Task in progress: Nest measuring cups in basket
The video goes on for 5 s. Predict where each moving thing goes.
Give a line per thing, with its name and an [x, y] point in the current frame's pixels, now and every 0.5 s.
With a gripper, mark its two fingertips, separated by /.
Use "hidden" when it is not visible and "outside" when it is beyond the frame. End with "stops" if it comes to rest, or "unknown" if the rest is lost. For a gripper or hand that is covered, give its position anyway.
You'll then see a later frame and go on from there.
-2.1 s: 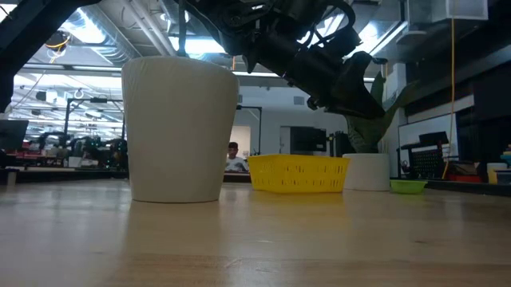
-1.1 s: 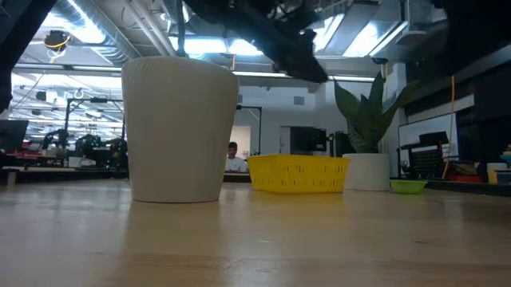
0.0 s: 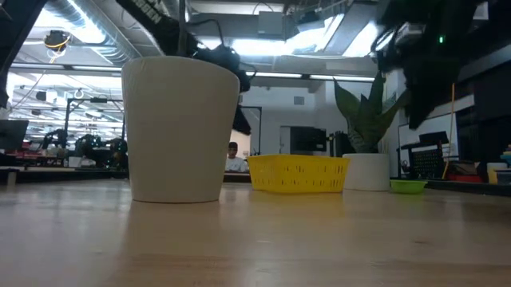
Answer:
green measuring cup: [409, 187] [409, 187] [409, 187] [409, 187] [409, 187] [409, 187] [409, 187] [412, 186] [420, 184] [436, 186] [451, 189]
snake plant in white pot: [368, 140] [356, 141] stops
robot's left gripper: [250, 131]/[250, 128] [250, 141]/[250, 137] [255, 143]/[256, 140] stops
robot's right gripper: [412, 138]/[413, 138] [408, 166]/[408, 166] [426, 170]/[425, 169] [434, 178]/[433, 177] [418, 183]/[417, 182] [417, 186]/[418, 184] [413, 189]/[413, 187] [413, 196]/[413, 194] [414, 202]/[415, 200] [412, 200]/[413, 199] [429, 197]/[432, 199]

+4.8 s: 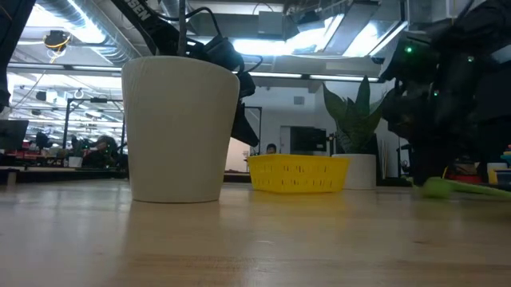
robot's right gripper: [416, 198]/[417, 199] [420, 197]/[423, 199] [412, 197]/[424, 202] [409, 190]/[421, 195] [406, 142]/[411, 150] [401, 148]/[401, 150] [412, 180]/[411, 180] [417, 189]/[415, 188] [418, 189]/[416, 189] [424, 200]/[422, 199] [424, 202]/[422, 201]

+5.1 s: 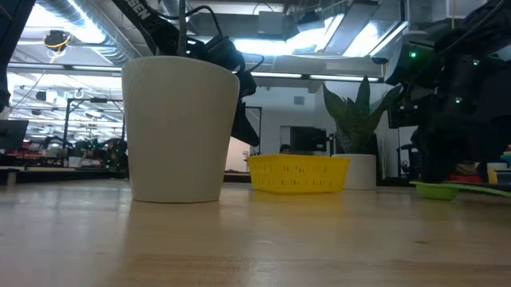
green measuring cup: [449, 191] [438, 167] [418, 55] hidden hidden hidden hidden hidden hidden hidden hidden
robot's right gripper: [424, 202]/[423, 201] [412, 178]/[412, 178] [397, 97]/[397, 98] [493, 65]/[494, 66] outside outside outside outside outside outside outside

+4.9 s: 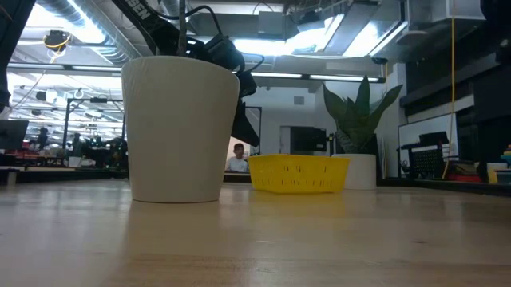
robot's left gripper: [258, 143]/[258, 142] [258, 143]/[258, 142] [237, 122]/[237, 120] [182, 91]/[179, 88] [146, 98]/[141, 95] [140, 80]/[133, 75] [139, 73]/[132, 67] [136, 65]/[129, 62] [133, 67]/[126, 62] stops

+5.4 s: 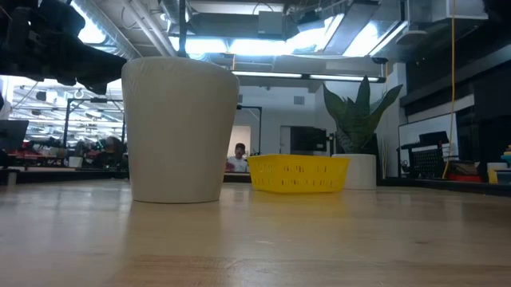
green measuring cup: hidden hidden hidden hidden hidden hidden [505, 141] [505, 141] [504, 141] [501, 142] [493, 144]
stack of colorful measuring cups: hidden hidden hidden hidden [509, 174] [505, 174] [499, 174] [498, 175] [498, 175] [496, 175] [492, 175]
robot's right gripper: outside outside outside outside outside outside [506, 141]/outside outside outside [499, 151]/outside [473, 133]/[504, 205]

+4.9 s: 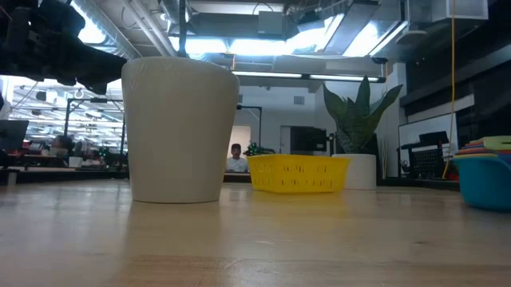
green measuring cup: [495, 143] [487, 144] [479, 145] [466, 143] [452, 141] [450, 144] [450, 148] [457, 148] [461, 147] [465, 145] [468, 144]
stack of colorful measuring cups: [493, 175] [489, 175] [485, 175] [479, 172] [473, 169] [472, 169] [473, 170] [475, 172] [477, 173] stops
robot's right gripper: [478, 135]/[509, 208] [469, 140]/[506, 212] [437, 137]/[469, 202] [430, 139]/[457, 194] [431, 151]/[445, 179] [432, 151]/[444, 177] [440, 163]/[453, 189] [445, 155]/[457, 182] [453, 154]/[470, 192] [453, 146]/[469, 185] [479, 150]/[500, 194]

